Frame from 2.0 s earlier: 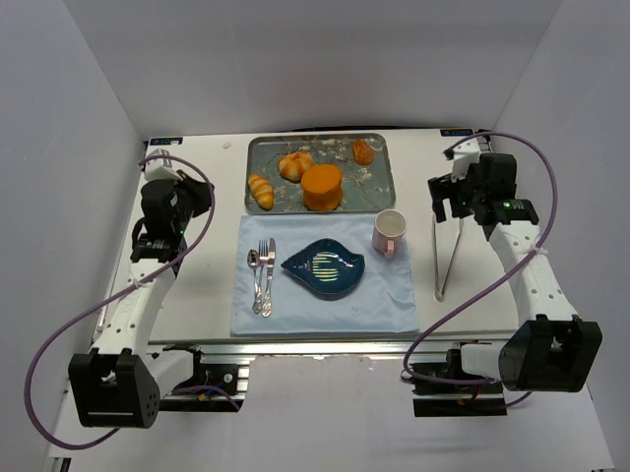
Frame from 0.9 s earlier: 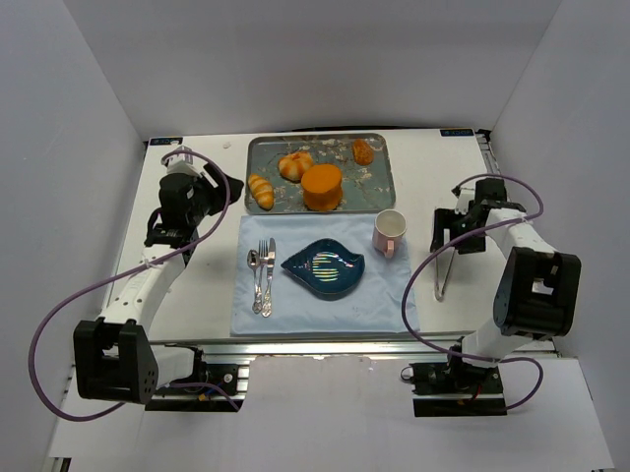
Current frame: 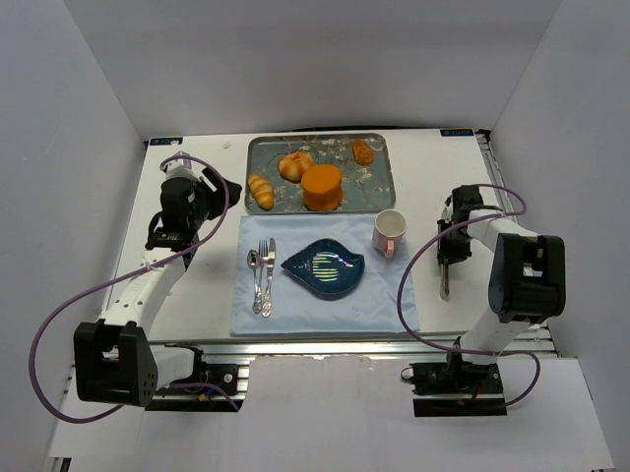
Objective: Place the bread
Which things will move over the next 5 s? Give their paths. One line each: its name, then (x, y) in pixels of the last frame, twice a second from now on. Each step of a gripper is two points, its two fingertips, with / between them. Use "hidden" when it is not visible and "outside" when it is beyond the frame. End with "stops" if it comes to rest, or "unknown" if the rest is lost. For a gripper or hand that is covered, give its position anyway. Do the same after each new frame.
metal tongs: (445, 253) (429, 204) (408, 156) (387, 146) (375, 149) (359, 162) (345, 181) (346, 192) stops
robot's right gripper: (440, 262)/(448, 262) (439, 218)/(441, 218) (403, 170)/(408, 167) (385, 163)/(390, 158) (374, 160)/(379, 156) (362, 169)/(367, 163) (349, 189)/(352, 181) (351, 201)/(354, 190) stops

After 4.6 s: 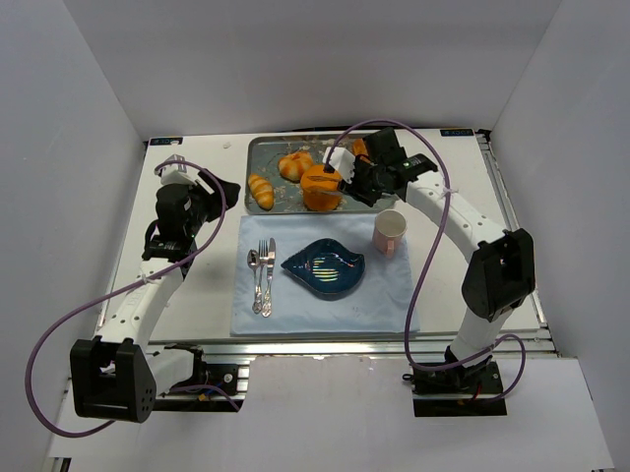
metal tongs: (349, 190) (348, 192) (349, 197) (349, 199) (347, 201) (346, 199) (346, 192) (346, 185) (349, 196) (358, 227) (365, 250)
round orange bread loaf: (321, 187) (321, 187) (321, 187) (320, 187) (320, 187) (320, 186) (319, 183) (315, 177) (309, 190) (317, 223) (325, 248)
robot's right gripper: (354, 199)/(358, 186) (352, 200)/(356, 187) (354, 205)/(358, 192) (352, 207)/(355, 194) (354, 206)/(356, 194) (357, 202)/(358, 196) (355, 195)/(356, 189) (353, 185)/(355, 180) (355, 193)/(357, 187) (372, 229)/(373, 223) (379, 254)/(380, 249)

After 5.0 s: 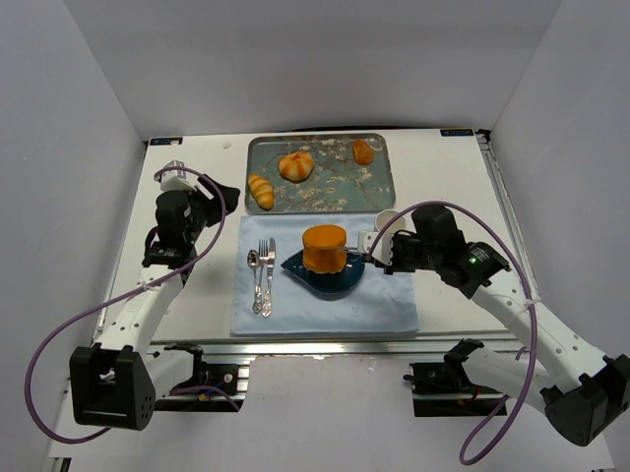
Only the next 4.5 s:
metal tongs: (365, 251) (365, 268) (366, 269) (369, 270) (373, 236) (423, 198) (445, 214) (446, 229) stops
round orange bread loaf: (325, 249) (326, 262) stops
robot's left gripper: (218, 200)/(238, 189) (217, 199)/(237, 188) (217, 199)/(237, 188) (217, 199)/(237, 188) (217, 199)/(237, 188) (230, 196)/(234, 194) (227, 201)/(241, 193) stops
robot's right gripper: (380, 255)/(380, 250) (383, 272)/(383, 266) (383, 275)/(382, 266) (383, 276)/(382, 265) (374, 255)/(374, 246) (428, 177)/(431, 176) (446, 224)/(452, 224) (441, 239)/(460, 237) (454, 172)/(486, 167) (401, 169)/(430, 156)

